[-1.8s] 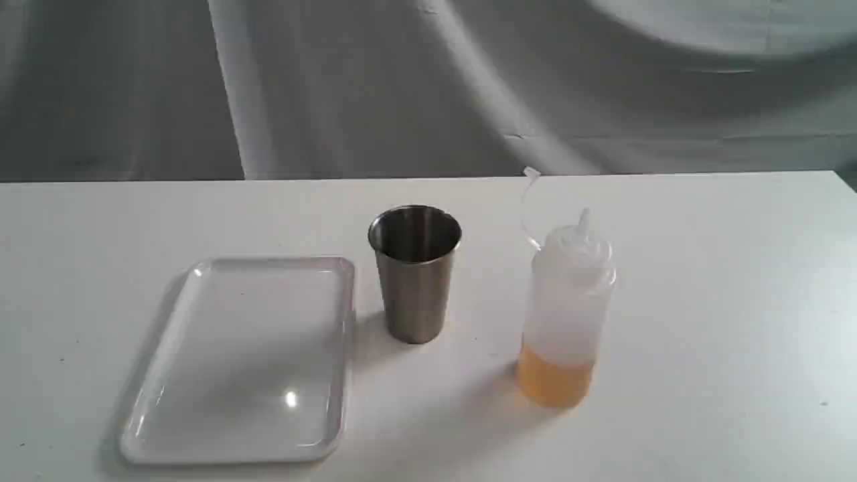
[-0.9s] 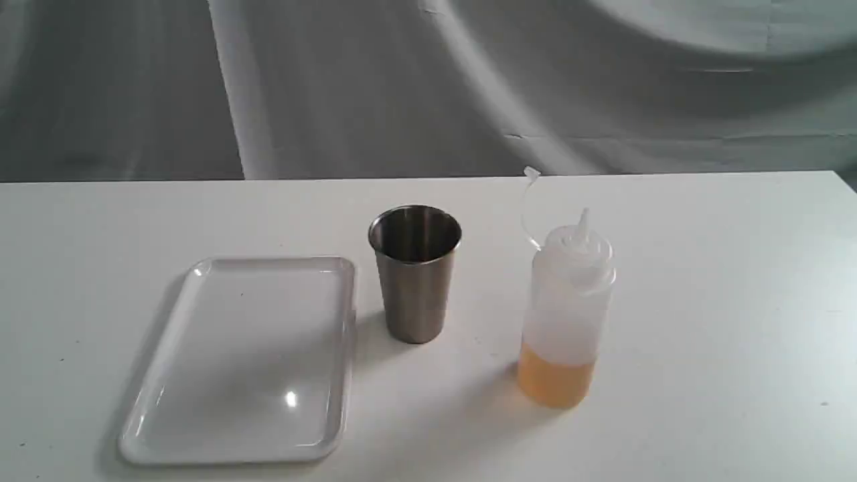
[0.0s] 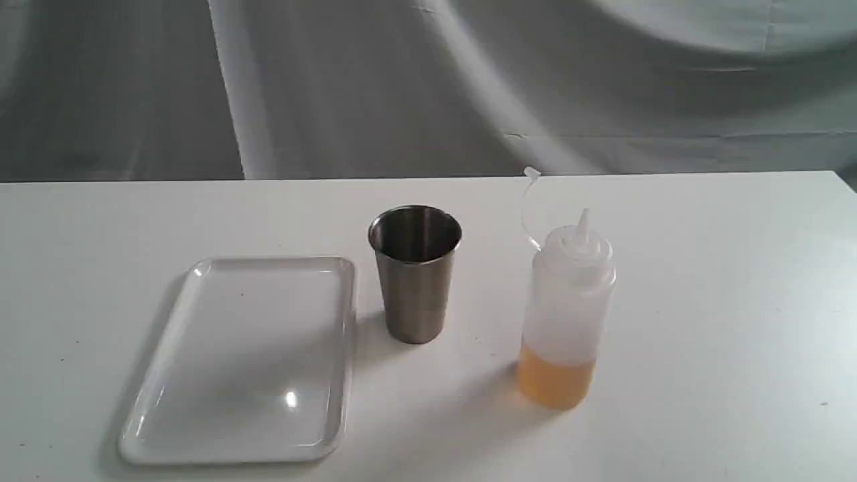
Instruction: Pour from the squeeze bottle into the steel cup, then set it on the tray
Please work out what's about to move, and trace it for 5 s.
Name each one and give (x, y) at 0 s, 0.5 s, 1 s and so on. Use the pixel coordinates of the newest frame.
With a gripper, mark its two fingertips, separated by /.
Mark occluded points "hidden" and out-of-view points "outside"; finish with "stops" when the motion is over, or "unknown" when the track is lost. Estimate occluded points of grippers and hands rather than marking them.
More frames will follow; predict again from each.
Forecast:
robot's right gripper: outside outside (621, 278)/(621, 278) (617, 353)/(617, 353) (596, 384)/(596, 384) (596, 384)/(596, 384) (553, 402)/(640, 367) (544, 383)/(635, 350) (525, 373)/(613, 344) (529, 357)/(619, 335) (519, 330)/(608, 312)

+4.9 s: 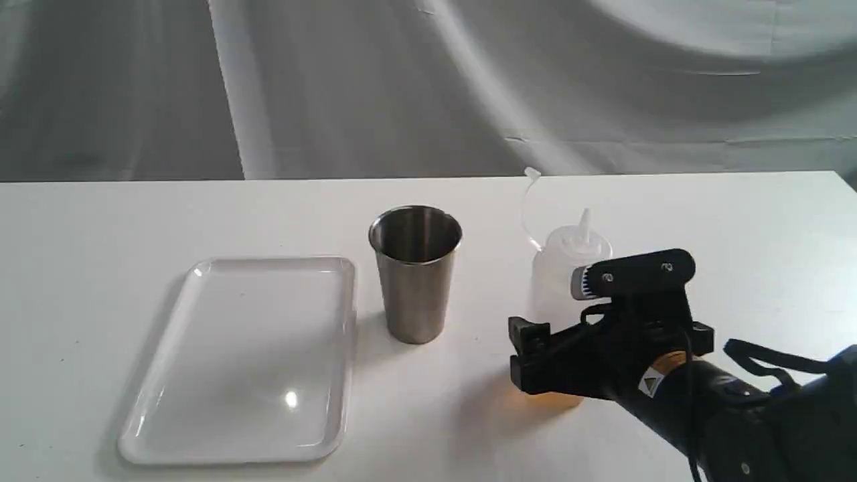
translucent squeeze bottle with amber liquid: (565, 316) (565, 315) (565, 313) (579, 227) (566, 123) (585, 106) (604, 88) (583, 107) (561, 126) (559, 143) (563, 155)
robot's right gripper: (520, 332)/(610, 315) (527, 331)/(601, 317) (532, 329)/(600, 316) (542, 256)/(614, 247) (533, 145)/(606, 126) (552, 150)/(625, 125) (574, 122)/(644, 80) (532, 158)/(579, 99) (545, 161)/(579, 97) (542, 180)/(571, 116) (560, 201)/(586, 136)

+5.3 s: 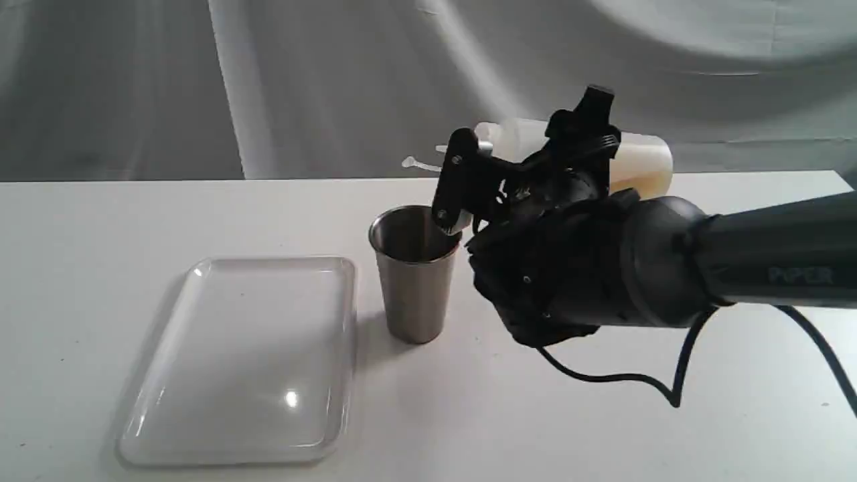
translucent squeeze bottle with amber liquid: (569, 157) (567, 152) (565, 147) (562, 119) (565, 106) (566, 104) (566, 103) (568, 103) (565, 103) (568, 99) (582, 111)
robot's right gripper: (558, 196)/(582, 130) (560, 194)/(571, 124) (563, 187)/(568, 115) (561, 159)/(562, 85) (568, 149)/(557, 75) (570, 149)/(555, 76) (572, 148)/(553, 76) (573, 148)/(552, 77) (571, 147)/(547, 76) (572, 143)/(556, 69) (571, 150)/(592, 77)

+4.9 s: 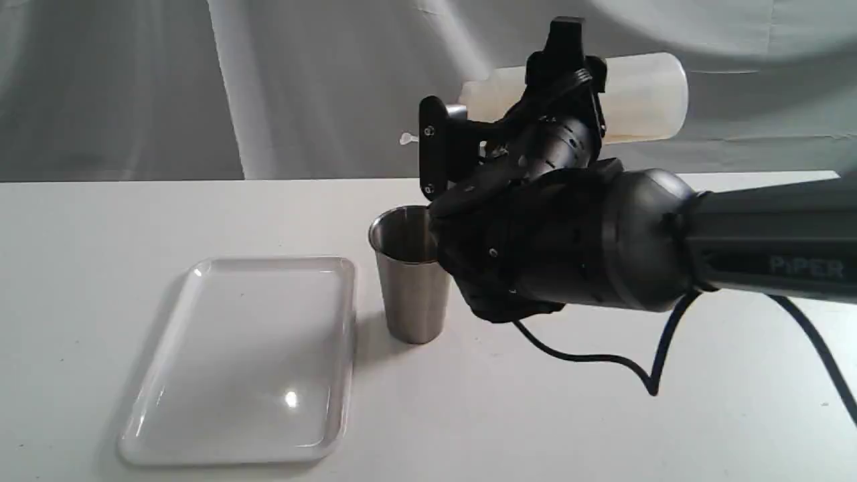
translucent squeeze bottle with amber liquid: (576, 103) (605, 141) (621, 201) (507, 138) (387, 95) (260, 131) (232, 184) (226, 241) (230, 280) (234, 288) (236, 292)
robot's right gripper: (571, 142)/(583, 67) (580, 174)/(652, 132) (594, 227)/(682, 216) (521, 157)/(606, 133) (348, 116)/(424, 81) (234, 159)/(303, 124) (208, 204)/(271, 164) (193, 268)/(253, 226) (201, 305)/(260, 266) (203, 310)/(263, 274) (207, 315)/(267, 278)

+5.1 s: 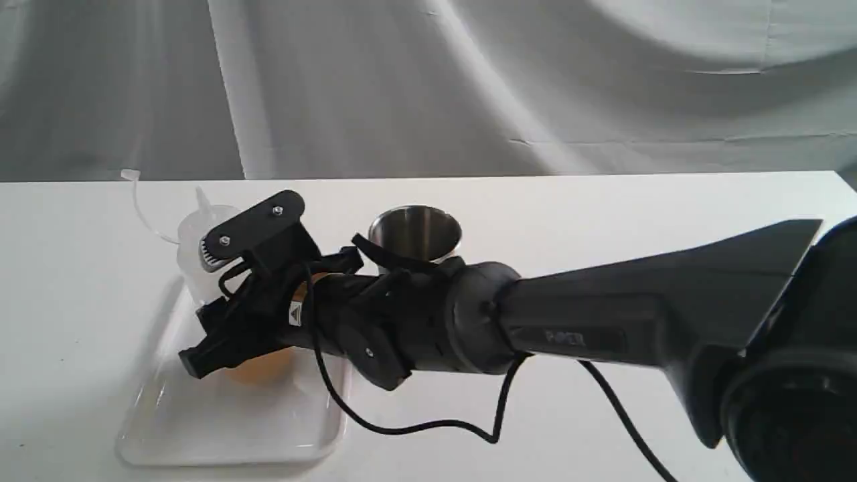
robot's right gripper: (208, 315)/(268, 279) (206, 319)/(271, 279) (188, 297)/(269, 248) (156, 158)/(257, 108) (268, 124)/(368, 60) (530, 189)/(537, 181) (596, 356)/(596, 356) (722, 308)/(722, 308) outside outside outside

